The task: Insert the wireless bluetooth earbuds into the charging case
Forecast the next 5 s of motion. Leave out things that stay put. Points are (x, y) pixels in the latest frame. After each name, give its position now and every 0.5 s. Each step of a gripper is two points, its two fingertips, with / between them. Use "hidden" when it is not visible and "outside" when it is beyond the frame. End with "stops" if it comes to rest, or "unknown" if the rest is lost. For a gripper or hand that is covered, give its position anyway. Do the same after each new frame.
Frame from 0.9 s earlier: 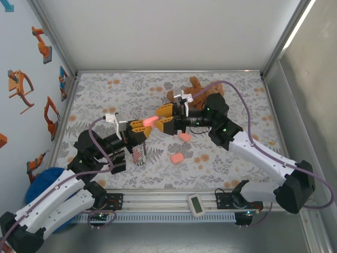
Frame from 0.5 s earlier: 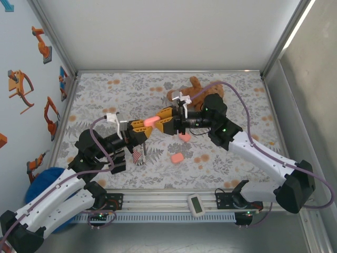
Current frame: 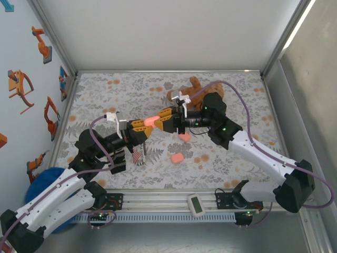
pink earbud charging case: (152, 121) (153, 120) (152, 120) (155, 124) (159, 129) (160, 135) stops
robot's left gripper: (150, 124)/(151, 127) (150, 122)/(151, 126) (148, 118)/(153, 124) (138, 117)/(147, 126) (127, 117)/(142, 129) (123, 117)/(141, 130) (126, 117)/(142, 129) (127, 116)/(143, 128) (125, 115)/(143, 126) (114, 106)/(135, 112) (81, 111)/(101, 105)
robot's right gripper: (155, 123)/(155, 119) (156, 120)/(156, 117) (156, 120)/(157, 117) (163, 112)/(164, 111) (162, 124)/(164, 124) (161, 133)/(163, 134) (160, 135)/(163, 136) (162, 133)/(168, 135) (173, 125)/(182, 125) (197, 113)/(215, 112) (224, 117)/(246, 117)

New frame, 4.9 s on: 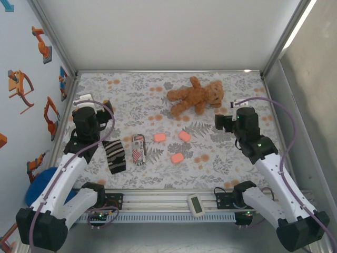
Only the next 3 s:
robot's left gripper: (84, 106)/(105, 102) (83, 121)/(102, 116) (88, 122)/(106, 119) (90, 120)/(109, 118) (92, 120)/(110, 118) (94, 122)/(112, 121) (94, 117)/(111, 116)
robot's right gripper: (220, 115)/(241, 114) (230, 125)/(251, 127) (228, 128)/(247, 129) (224, 122)/(242, 122) (230, 113)/(248, 116) stops

